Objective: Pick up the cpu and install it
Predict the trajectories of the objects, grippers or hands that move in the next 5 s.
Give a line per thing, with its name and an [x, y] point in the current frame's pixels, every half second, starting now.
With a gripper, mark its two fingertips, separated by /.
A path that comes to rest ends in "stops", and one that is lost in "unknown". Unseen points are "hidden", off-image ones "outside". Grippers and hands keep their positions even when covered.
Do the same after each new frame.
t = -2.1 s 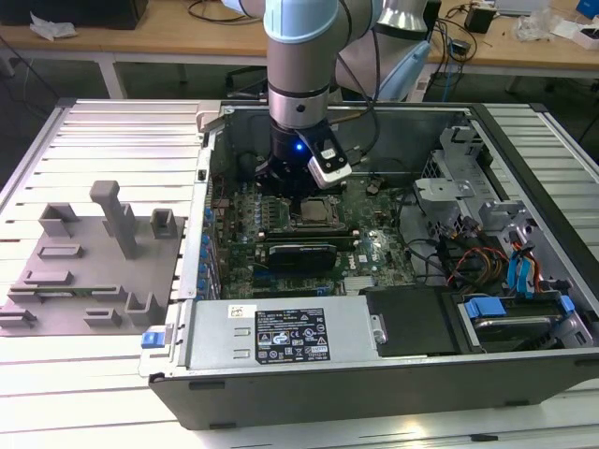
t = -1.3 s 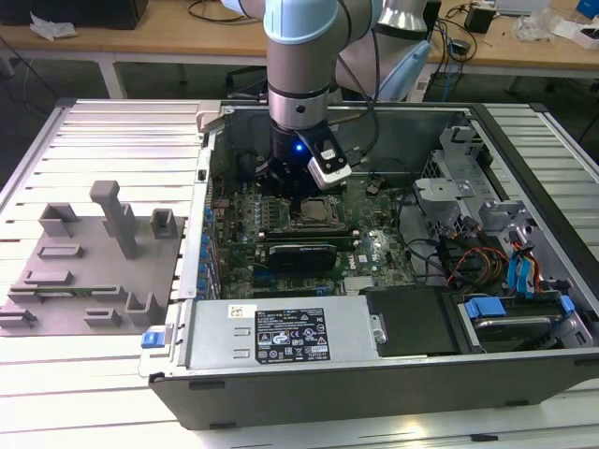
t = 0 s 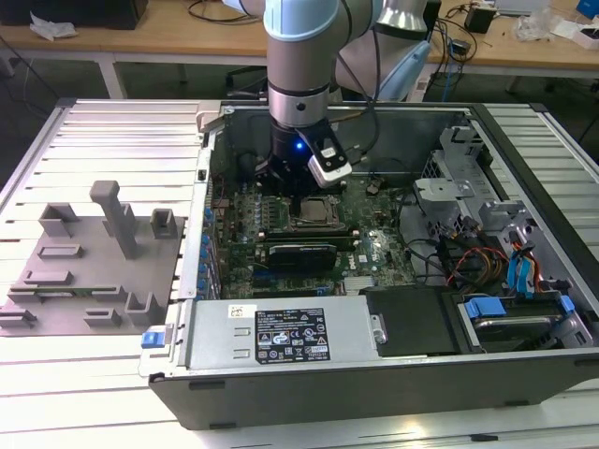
gripper: [296, 213]/[295, 213] [296, 211]/[295, 211] [295, 212]/[295, 212] [294, 213]/[294, 213] [294, 213]/[294, 213] [294, 214]/[294, 214] [294, 214]/[294, 214] [294, 212]/[294, 212] [294, 209]/[294, 209] [295, 202]/[294, 202] [295, 199]/[295, 199]

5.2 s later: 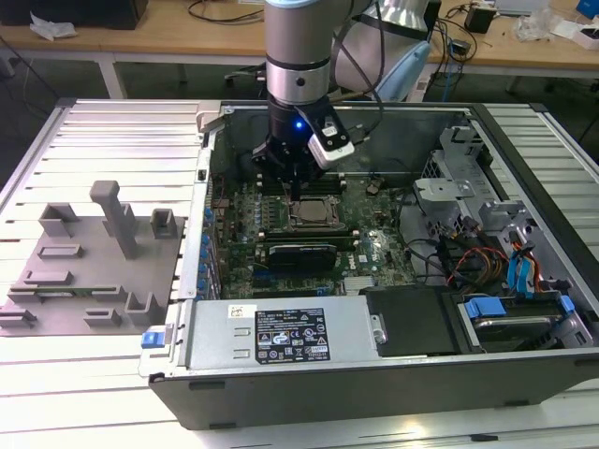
gripper: [296, 199]/[295, 199] [306, 199]/[305, 199] [320, 199]/[320, 199] [321, 196]/[321, 196] [322, 191]/[322, 191] [322, 190]/[322, 190] [322, 190]/[322, 190] [322, 190]/[322, 190] [318, 190]/[318, 190] [310, 190]/[310, 190] [301, 190]/[301, 190]

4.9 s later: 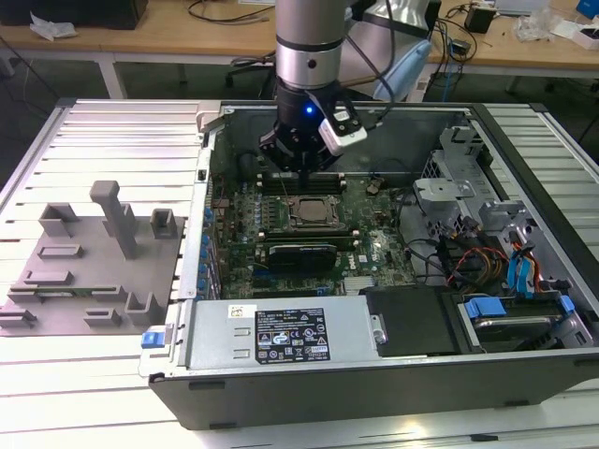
metal CPU socket lever: [284, 185] [284, 185] [284, 185] [284, 185] [284, 185] [284, 185] [284, 185] [284, 185] [286, 185] [291, 184] [301, 186]
gripper: [302, 190]/[302, 190] [291, 190]/[291, 190] [284, 190]/[284, 190] [276, 189]/[275, 189] [271, 185]/[271, 185] [270, 179]/[269, 179] [269, 174]/[269, 174] [269, 174]/[269, 174] [276, 175]/[275, 175] [286, 176]/[286, 176] [294, 177]/[294, 177]

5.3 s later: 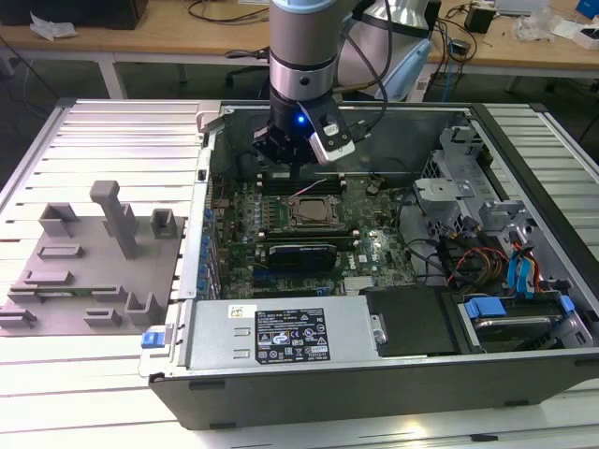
gripper: [294, 177]/[294, 177] [294, 178]/[294, 178] [295, 180]/[295, 180] [297, 179]/[296, 179] [301, 179]/[300, 179] [305, 183]/[305, 183] [307, 187]/[307, 187] [309, 190]/[309, 190] stops

